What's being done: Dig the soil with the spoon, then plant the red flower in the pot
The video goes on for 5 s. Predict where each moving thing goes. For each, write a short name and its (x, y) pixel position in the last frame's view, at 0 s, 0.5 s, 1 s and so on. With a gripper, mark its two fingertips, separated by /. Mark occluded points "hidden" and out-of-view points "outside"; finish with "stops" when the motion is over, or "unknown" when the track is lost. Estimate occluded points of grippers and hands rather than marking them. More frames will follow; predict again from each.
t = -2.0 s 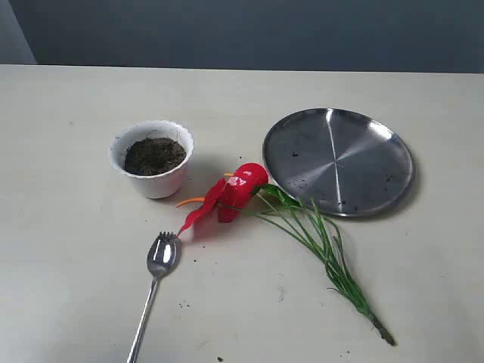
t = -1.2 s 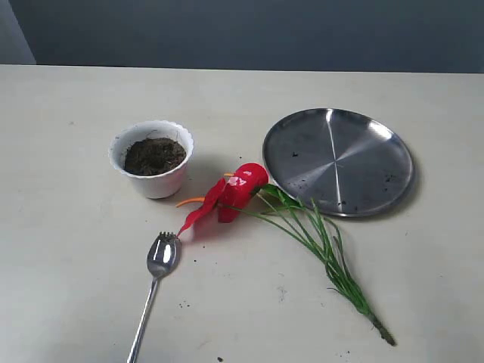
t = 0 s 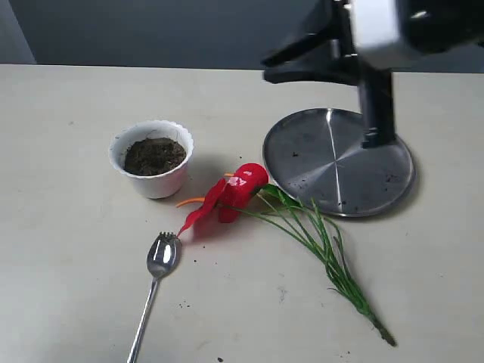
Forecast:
metal spoon: (153, 291) (153, 291) hidden hidden hidden hidden hidden hidden hidden (135, 302) (135, 302)
robot's right gripper: (257, 78)/(255, 65) (163, 262)/(152, 253) (136, 329)/(92, 319) (153, 345)/(111, 339) (152, 329)/(111, 327) (143, 334)/(122, 333) (137, 335)/(133, 335) (119, 336)/(116, 335) (82, 306)/(82, 306) (127, 302)/(106, 281) (125, 316)/(103, 295)

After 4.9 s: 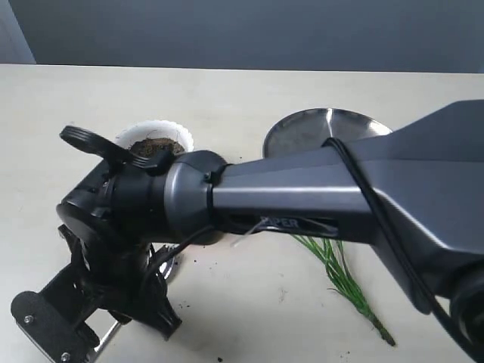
metal spoon: (135, 302) (135, 302) (135, 302) (136, 302) (133, 311) (123, 305) (112, 265) (103, 129) (130, 51) (130, 90) (131, 88)
robot's right gripper: (126, 312)/(104, 291) (121, 334)/(98, 314) (112, 328)/(95, 314) (121, 326)/(106, 312) (109, 332)/(107, 330) (104, 323)/(102, 321) (86, 278)/(86, 275) (62, 85)/(65, 83) (143, 16)/(146, 16) (131, 105)/(133, 104) (132, 108)/(134, 107)

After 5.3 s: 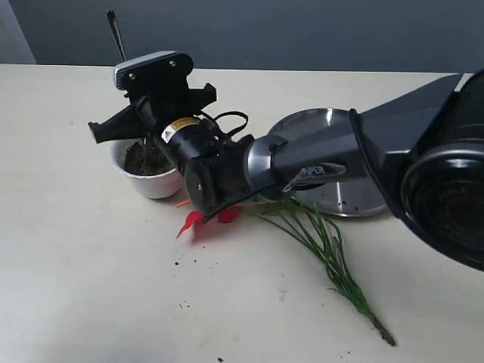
metal spoon: (132, 87) (132, 96) (133, 105) (134, 109) (133, 106) (131, 92) (177, 74) (286, 99) (342, 150) (343, 156) (343, 161)
robot's right gripper: (131, 83)/(133, 82) (139, 107)/(141, 106) (127, 60)/(129, 59) (135, 108)/(137, 107) (124, 54)/(127, 53) (136, 106)/(138, 106) (164, 57)/(166, 57) (319, 85)/(321, 85) (336, 137)/(338, 136) (329, 144)/(348, 138) (339, 113)/(356, 109)

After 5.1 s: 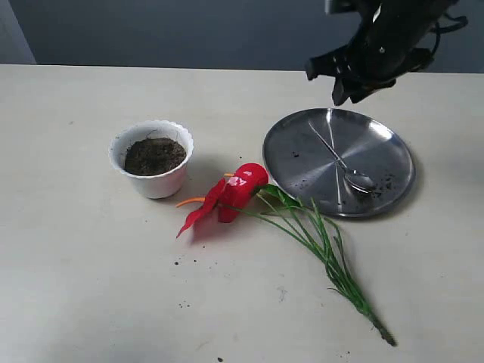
red flower with green stems: (284, 237) (284, 237) (284, 237) (284, 237) (285, 238) (274, 202) (254, 142) (244, 56) (178, 17) (120, 42) (111, 55)
robot's right gripper: (335, 99)/(353, 96) (315, 177)/(336, 168) (308, 232)/(344, 212) (313, 253)/(346, 231) (311, 267)/(345, 247) (324, 270)/(330, 266) (297, 224)/(303, 222) (258, 77)/(265, 76) (212, 45)/(219, 43) (135, 87)/(141, 84) (144, 119)/(149, 117)

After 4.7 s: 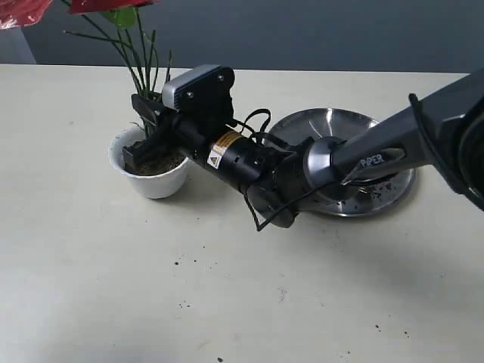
red flower with green stems: (112, 54) (110, 56) (108, 57) (106, 59) (87, 66) (82, 72) (97, 61) (92, 65) (83, 77) (106, 62) (100, 65)
robot's right gripper: (138, 99)/(143, 96) (144, 120)/(149, 117) (141, 119)/(146, 117) (140, 124)/(146, 122) (132, 132)/(137, 129) (135, 138)/(140, 135) (148, 134)/(152, 131) (145, 139)/(149, 136) (144, 147)/(148, 143) (155, 133)/(159, 129) (151, 135)/(156, 131)

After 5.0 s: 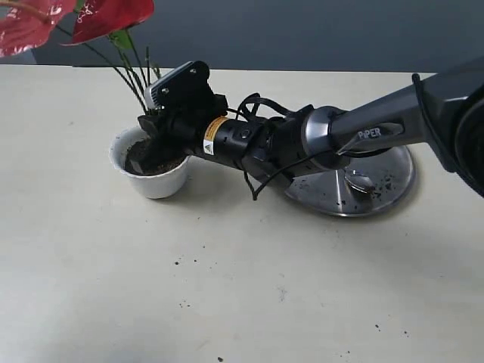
red flower with green stems: (100, 65) (130, 62) (135, 57) (132, 61) (130, 58) (138, 57) (150, 57) (155, 58) (130, 63) (104, 67) (89, 70)
robot's right gripper: (151, 135)/(156, 131) (158, 158)/(177, 143) (158, 159)/(176, 143) (159, 167)/(176, 150) (160, 165)/(176, 147) (156, 166)/(174, 144) (161, 167)/(179, 145) (168, 164)/(186, 141) (142, 149)/(164, 130) (140, 136)/(149, 130) (137, 137)/(144, 133)

